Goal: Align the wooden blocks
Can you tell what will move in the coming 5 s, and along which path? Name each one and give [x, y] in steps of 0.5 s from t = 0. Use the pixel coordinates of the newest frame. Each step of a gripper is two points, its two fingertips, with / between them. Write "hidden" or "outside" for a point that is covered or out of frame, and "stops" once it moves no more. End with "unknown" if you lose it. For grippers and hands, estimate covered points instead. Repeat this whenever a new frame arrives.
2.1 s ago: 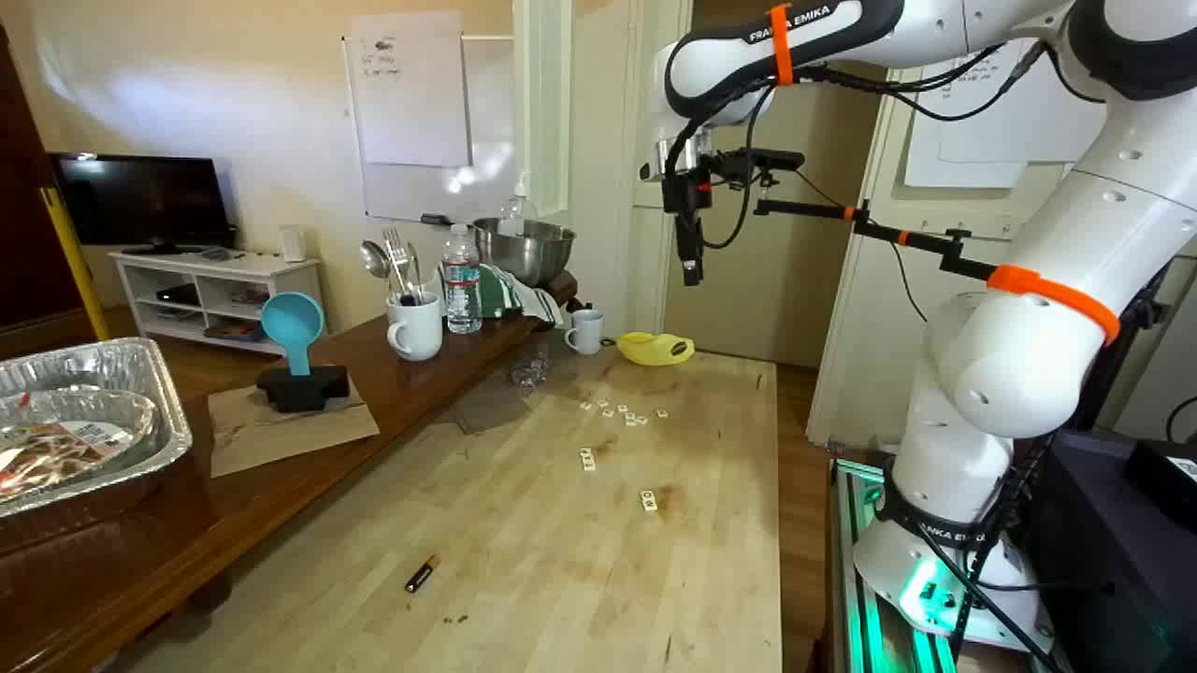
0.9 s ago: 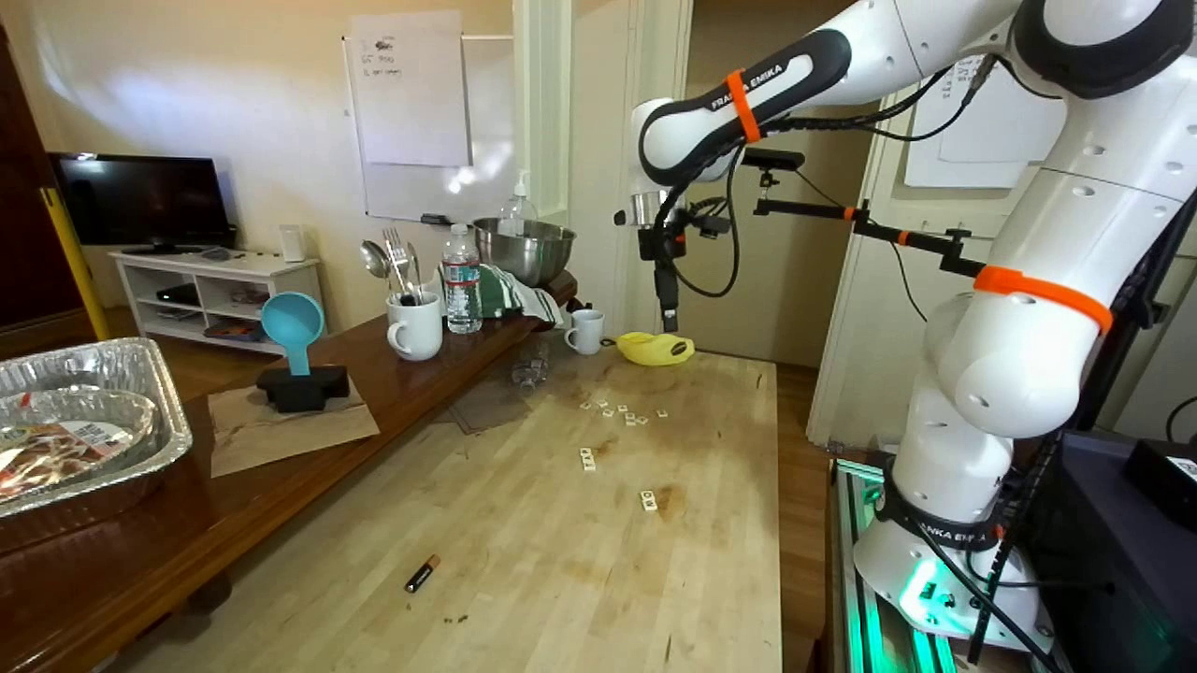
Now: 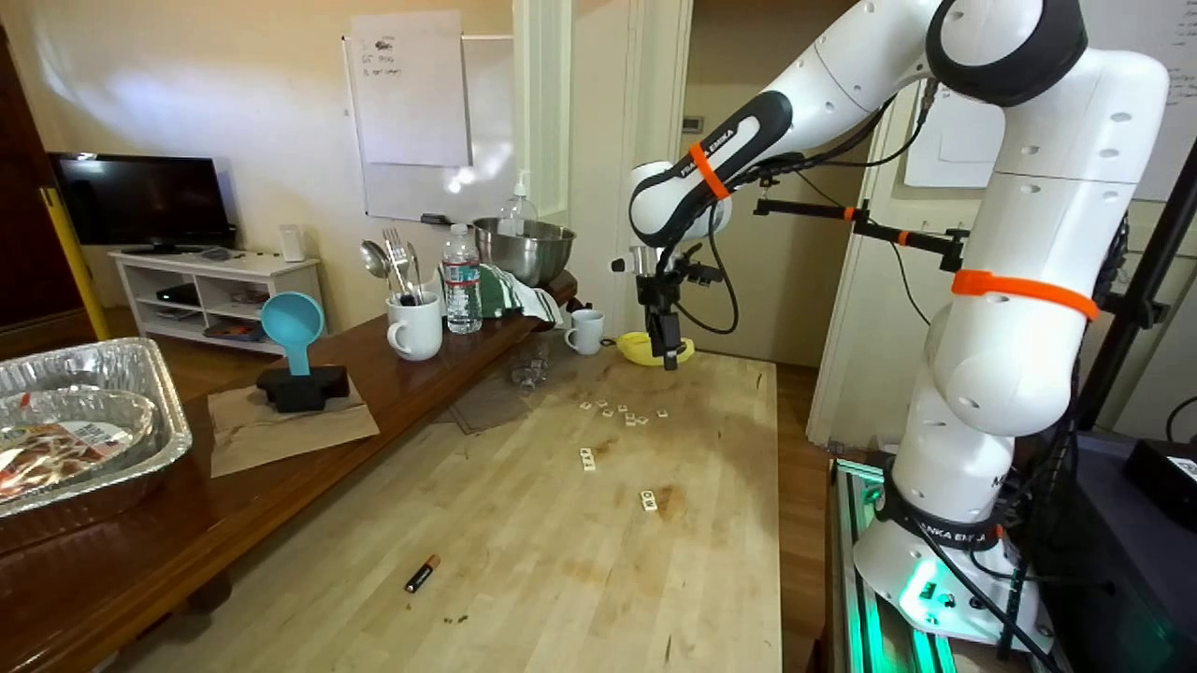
small letter tile: [630, 415] [630, 415] [630, 415] [630, 415] [630, 415] [630, 415] [630, 415] [624, 417] [616, 420] [612, 425] [604, 434]
gripper: [659, 357]/[672, 370] [658, 358]/[671, 370] [643, 370]/[660, 385] [638, 389]/[649, 400] [643, 403]/[643, 404] [633, 409]/[633, 409] [630, 416]/[631, 416] [626, 414]/[626, 414] [616, 417]/[616, 417] [615, 419]/[615, 420] [605, 431]/[605, 431]

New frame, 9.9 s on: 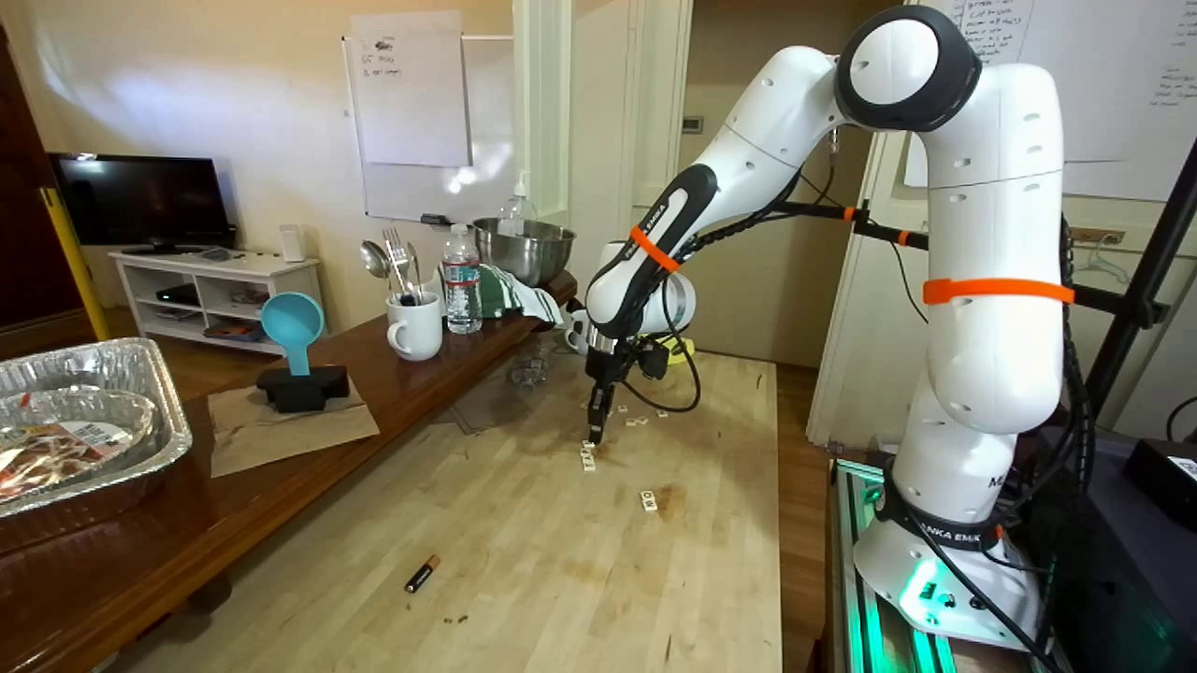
gripper: [596, 441]/[596, 441] [595, 441]/[595, 442] [594, 442]/[594, 443] [593, 443]/[593, 444] [593, 445]/[592, 445] [589, 444]/[589, 444] [591, 442]/[590, 445] [589, 435]/[592, 452] [585, 430]/[595, 455] [584, 421]/[594, 447] [586, 410]/[596, 436]

